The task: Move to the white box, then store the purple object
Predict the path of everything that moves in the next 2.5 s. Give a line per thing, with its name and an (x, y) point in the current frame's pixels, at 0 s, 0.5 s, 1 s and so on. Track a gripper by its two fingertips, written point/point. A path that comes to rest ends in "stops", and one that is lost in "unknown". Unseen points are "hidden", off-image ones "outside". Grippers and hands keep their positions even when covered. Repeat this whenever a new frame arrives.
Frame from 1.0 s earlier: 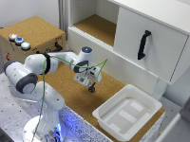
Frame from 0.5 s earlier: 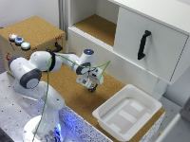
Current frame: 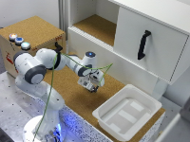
gripper: (97, 86)/(88, 82) (96, 87)/(87, 83) (93, 87)/(87, 84) (94, 84)/(91, 82) (100, 77)/(97, 75) (107, 82)/(105, 79)

